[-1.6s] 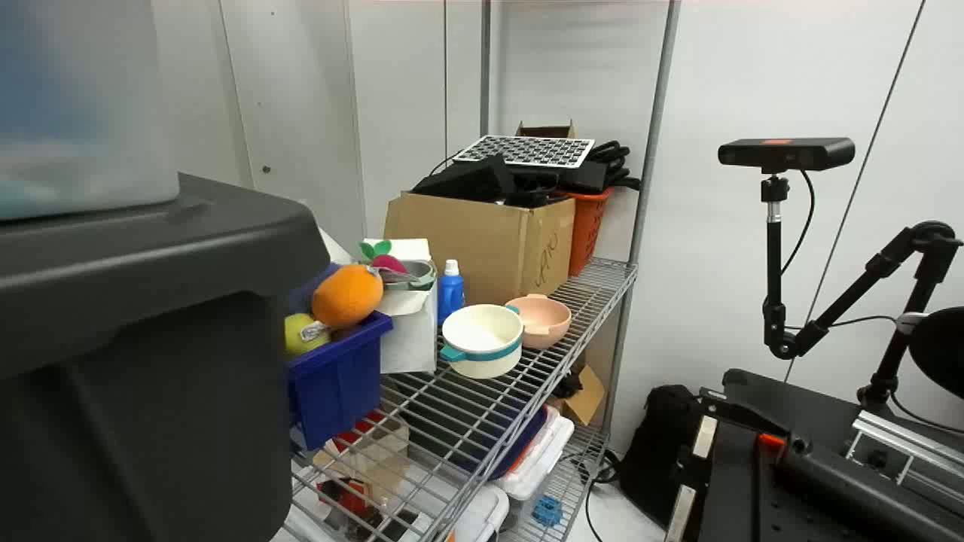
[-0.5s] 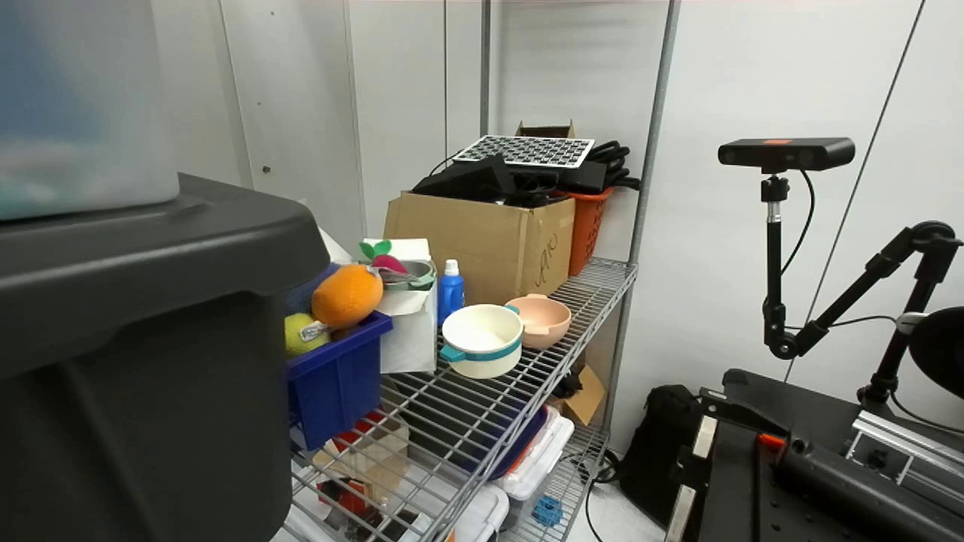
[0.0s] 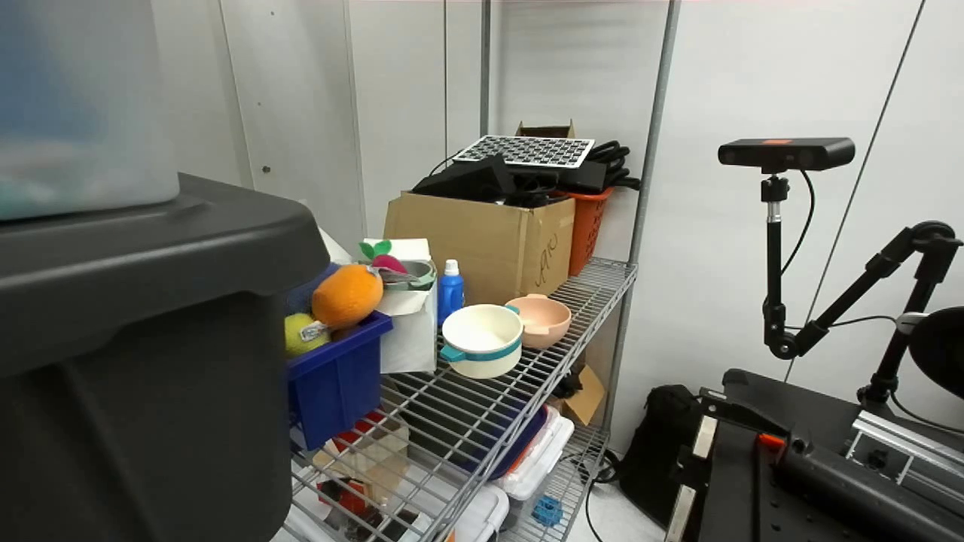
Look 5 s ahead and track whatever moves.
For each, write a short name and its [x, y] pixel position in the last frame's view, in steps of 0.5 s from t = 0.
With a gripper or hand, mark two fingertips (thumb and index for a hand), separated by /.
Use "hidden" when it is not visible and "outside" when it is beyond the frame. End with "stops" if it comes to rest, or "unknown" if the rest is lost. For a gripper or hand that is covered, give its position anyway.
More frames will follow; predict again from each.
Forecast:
white VR controller: hidden hidden hidden hidden hidden hidden hidden [952, 317] [929, 323] [909, 326] [905, 324]
gripper: outside outside outside outside outside outside [724, 47]/[675, 51] [647, 149]/[597, 165] [567, 208]/[516, 230] [513, 221]/[461, 242] [492, 240]/[442, 262]

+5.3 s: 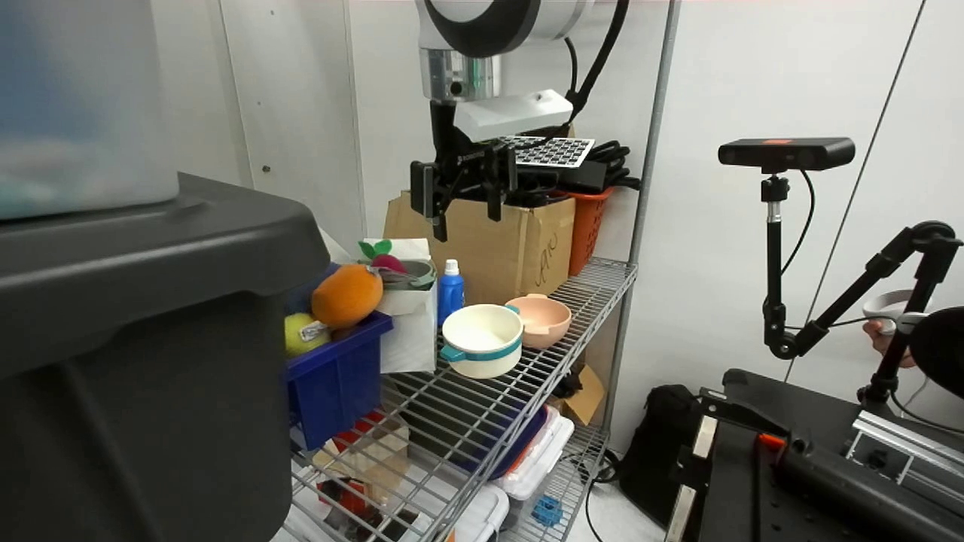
white VR controller: [901, 321] [908, 319] [898, 315] [890, 309] [888, 312] [883, 320] [883, 323] [887, 328] [888, 333] [891, 345] [892, 347]
human hand: [898, 316]/[869, 325] [905, 313]/[876, 322] [896, 306]/[872, 312] [889, 301]/[866, 306] [888, 305]/[870, 312] [883, 314]/[873, 322] [883, 316]/[871, 324] [886, 320]/[873, 328] [886, 326]/[872, 336] [889, 341]/[866, 353] [889, 342]/[866, 355]
gripper: [493, 220]/[444, 239] [483, 218]/[434, 236] [461, 203]/[409, 215] [446, 190]/[394, 200] [430, 182]/[381, 193] [434, 204]/[387, 218] [435, 212]/[389, 226] [428, 227]/[382, 242] [419, 225]/[372, 238] [425, 245]/[380, 261] [428, 269]/[384, 287]

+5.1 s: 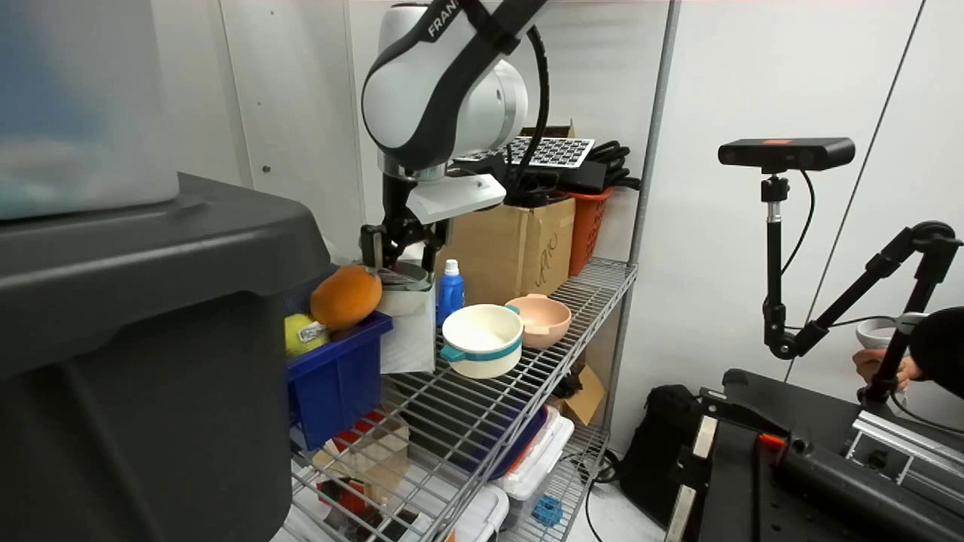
magenta plush radish: [386, 262] [388, 261] [406, 261] [407, 262] [408, 263] [415, 263] [420, 263] [415, 267] [419, 268] [427, 267] [431, 267]
white cardboard box: [390, 312] [392, 312] [400, 310] [401, 310] [401, 311] [406, 311] [408, 310] [405, 310] [408, 310] [413, 309] [416, 307]
grey-green bowl: [398, 279] [398, 276] [406, 274] [407, 275] [408, 277] [414, 275] [417, 274] [414, 277] [417, 279] [422, 277] [426, 277]
white VR controller: [892, 348] [896, 354] [899, 355] [903, 349] [908, 347] [910, 345] [910, 343] [913, 340] [917, 342] stops
human hand: [889, 342]/[866, 355] [894, 350]/[868, 364] [897, 351]/[869, 365] [901, 344]/[872, 357] [905, 341]/[877, 355] [907, 340]/[878, 354] [907, 339]/[878, 352] [910, 336]/[880, 349] stops
gripper: [426, 270]/[389, 286] [430, 279]/[418, 285] [435, 291]/[434, 291] [436, 290]/[434, 291] [437, 284]/[436, 285] [445, 284]/[444, 285] [449, 285]/[448, 286] [447, 279]/[445, 280] [449, 276]/[448, 277] [455, 278]/[454, 279] [457, 273]/[456, 274]

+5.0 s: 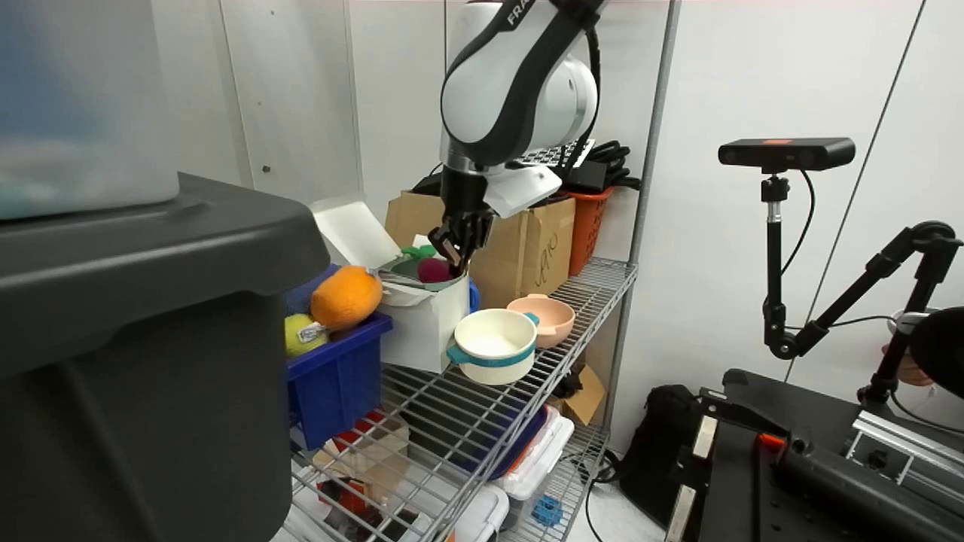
white VR controller: [922, 340] [923, 340] [921, 338] [917, 335] [909, 333] [901, 331] [896, 332] [892, 333] [890, 338] stops
human hand: [917, 336]/[886, 349] [918, 336]/[886, 349] [916, 334]/[883, 348] [912, 332]/[880, 345] [905, 330]/[873, 343] [898, 327]/[870, 341] [893, 327]/[869, 341] [889, 329]/[869, 342] [887, 333]/[872, 345] stops
gripper: [457, 273]/[456, 274] [461, 273]/[459, 274] [462, 263]/[445, 275] [460, 243]/[428, 265] [450, 242]/[416, 265] [443, 235]/[407, 257] [441, 234]/[404, 254] [439, 239]/[401, 258] [441, 245]/[404, 265] [446, 254]/[410, 274] [448, 259]/[413, 280]

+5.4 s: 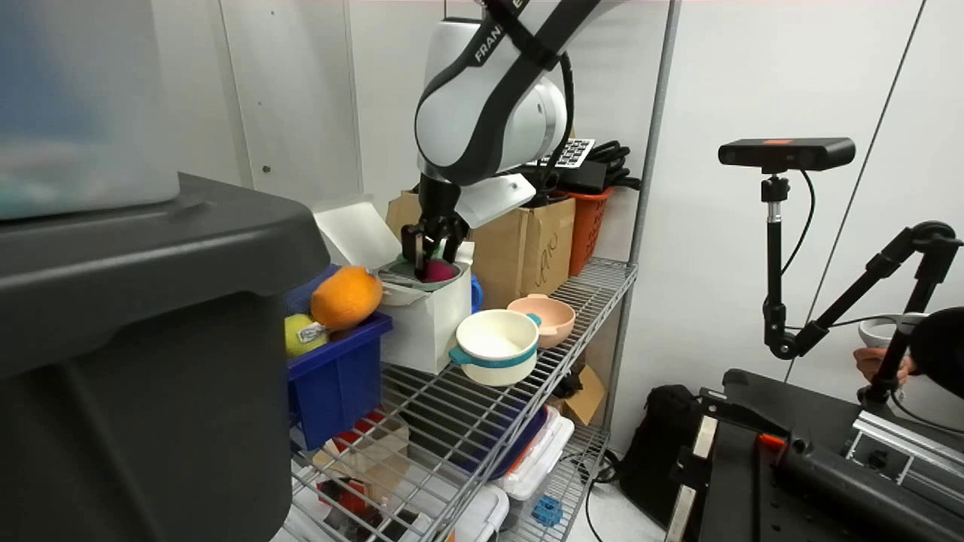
magenta plush radish: [434, 267] [431, 268] [429, 268] [438, 259] [449, 240] [460, 222] [482, 206] [504, 214] [517, 247] [528, 278] [517, 288]
white VR controller: [895, 345] [897, 344] [902, 339] [916, 329] [931, 321] [945, 315] [952, 315] [950, 325] [946, 338] [942, 350] [933, 354]
human hand: [892, 340]/[866, 354] [894, 340]/[866, 352] [899, 334]/[869, 348] [913, 325]/[879, 339] [920, 319]/[886, 333] outside outside outside outside [933, 348]/[905, 362] [927, 343]/[898, 357]
gripper: [447, 261]/[421, 277] [436, 269]/[430, 273] [434, 270]/[431, 272] [444, 258]/[441, 261] [452, 233]/[449, 236] [460, 215]/[457, 217] [485, 200]/[482, 202] [519, 202]/[516, 204] [534, 241]/[531, 244] [531, 272]/[528, 275] [525, 299]/[522, 301]

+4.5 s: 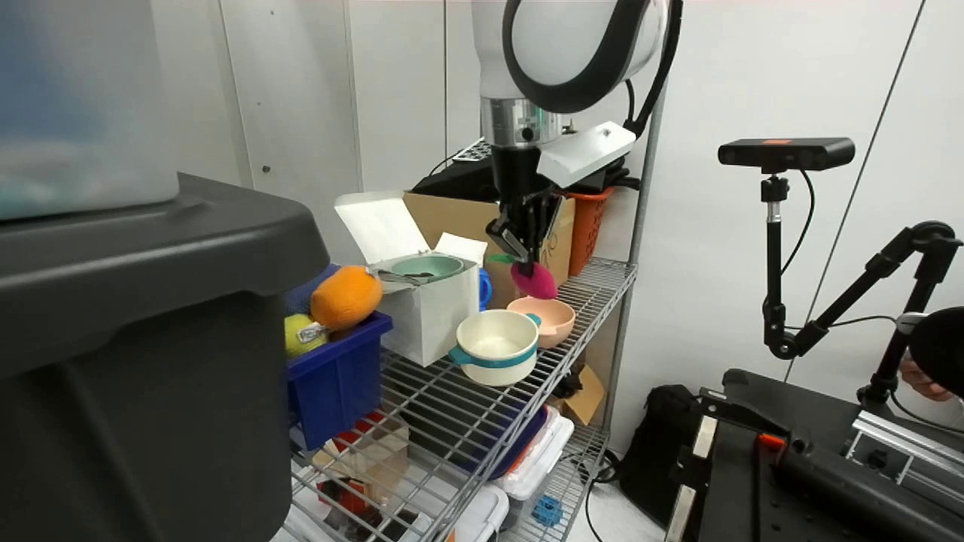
magenta plush radish: [529, 277] [517, 288] [506, 298] [500, 323] [496, 343] stops
white VR controller: [943, 349] [934, 354] [925, 358] [926, 360] [930, 362] [934, 362] [934, 361] [934, 361] [930, 361] [923, 361] [916, 361]
human hand: [934, 348]/[905, 363] [928, 344]/[899, 357] [921, 339]/[893, 352] [924, 342]/[897, 355] [928, 345]/[902, 358] [932, 345]/[906, 358] [931, 345]/[904, 358] [931, 345]/[904, 358] [927, 343]/[900, 356] [920, 337]/[893, 350] [913, 331]/[886, 343]
gripper: [531, 270]/[528, 273] [526, 298]/[523, 301] [509, 294]/[506, 297] [506, 284]/[488, 295] [508, 265]/[467, 288] [495, 262]/[449, 287] [469, 263]/[417, 284] [461, 262]/[405, 280] [442, 265]/[379, 276] [435, 276]/[369, 285] [419, 277]/[348, 283]

